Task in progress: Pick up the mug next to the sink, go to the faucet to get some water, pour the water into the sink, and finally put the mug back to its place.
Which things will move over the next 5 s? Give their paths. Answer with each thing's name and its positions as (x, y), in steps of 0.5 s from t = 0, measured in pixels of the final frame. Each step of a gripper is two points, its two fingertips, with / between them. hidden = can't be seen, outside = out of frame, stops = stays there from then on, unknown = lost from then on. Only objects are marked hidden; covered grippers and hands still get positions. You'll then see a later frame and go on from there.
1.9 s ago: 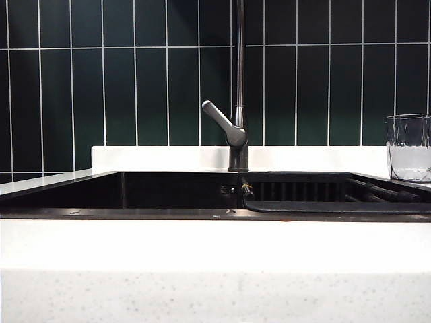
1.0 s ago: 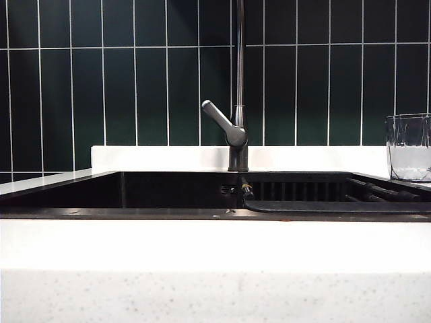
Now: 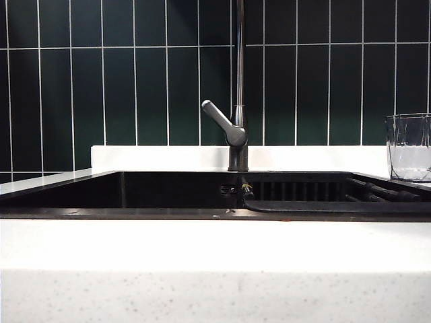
clear glass mug: (413, 147) (413, 147) (413, 147) (413, 147) (413, 147) (413, 147) (413, 147) (413, 147) (416, 146) (420, 144) (378, 86)
robot's left gripper: outside (18, 54)/(38, 38) (70, 85)/(85, 72) (77, 85)/(92, 74) (99, 104)/(111, 94) (100, 104)/(112, 94) (100, 104)/(112, 93) (100, 104)/(112, 94) (101, 104)/(112, 94) (101, 104)/(112, 94) (106, 116)/(117, 106)
robot's right gripper: outside outside outside outside outside outside outside outside outside outside (405, 97)/(406, 97)

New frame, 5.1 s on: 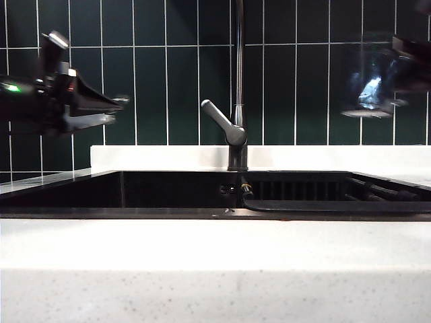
clear glass mug: (370, 75) (293, 40) (284, 40) (260, 40) (235, 30) (226, 22) (224, 20) (224, 21) (224, 25) stops
robot's left gripper: (113, 119)/(122, 109) (161, 110)/(167, 99) (184, 119)/(189, 105) (208, 114)/(213, 101) (213, 113)/(219, 102) (214, 107)/(218, 97) (216, 105)/(216, 95) (217, 104)/(223, 96) (215, 118)/(222, 111) (215, 118)/(222, 111) (207, 120)/(222, 114)
robot's right gripper: (385, 92)/(386, 93) (303, 58)/(304, 59) (295, 60)/(296, 61) (274, 58)/(274, 59) (243, 56)/(244, 57) (236, 41)/(236, 42) (236, 43)/(236, 43) (236, 43)/(237, 44) (236, 45)/(237, 46) stops

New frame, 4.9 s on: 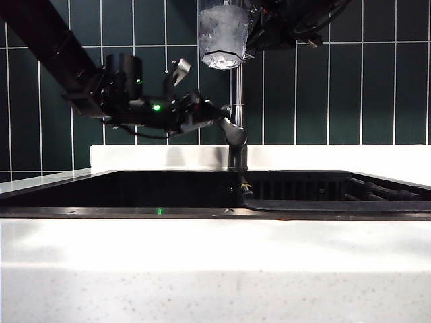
clear glass mug: (224, 28) (225, 30) (233, 31) (258, 42) (293, 58) (318, 70) (336, 78) (352, 88) (351, 112) (361, 116) (363, 100)
robot's left gripper: (208, 121)/(222, 115) (208, 122)/(219, 115) (194, 126)/(200, 119) (183, 111)/(183, 111) (171, 108)/(171, 108) (164, 66)/(165, 66) (136, 61)/(137, 61) (73, 41)/(74, 41) (35, 46)/(36, 45) (22, 46)/(23, 45) outside
robot's right gripper: (236, 48)/(237, 49) (236, 49)/(237, 49) (243, 50)/(244, 50) (257, 59)/(258, 60) (299, 72)/(300, 72) (326, 94)/(327, 94) (341, 84)/(342, 85) (361, 87)/(362, 87) (351, 100)/(351, 99) (350, 96)/(351, 95) (353, 75)/(353, 74)

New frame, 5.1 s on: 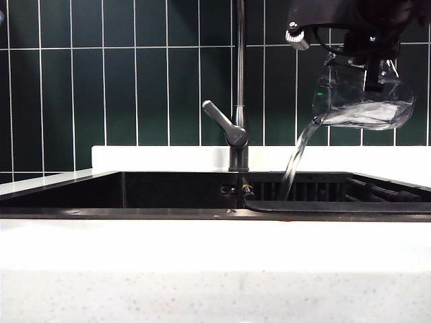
clear glass mug: (364, 96) (371, 82) (371, 79) (362, 82) (390, 99) (419, 118) (414, 143) (427, 142) (428, 146) stops
robot's left gripper: outside outside outside outside outside outside outside outside/(0, 47) stops
robot's right gripper: (346, 68)/(346, 67) (342, 49)/(342, 48) (343, 46)/(343, 45) (368, 66)/(369, 66) outside outside outside outside outside outside outside

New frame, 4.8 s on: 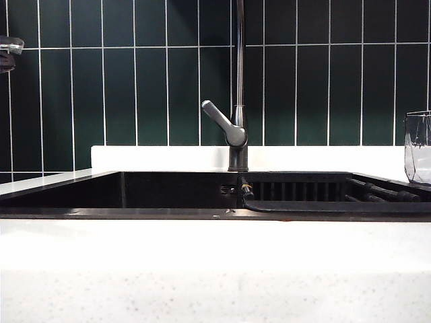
robot's left gripper: (0, 48)/(1, 47) (2, 50)/(2, 49) (2, 54)/(3, 53) outside outside outside outside outside outside outside outside

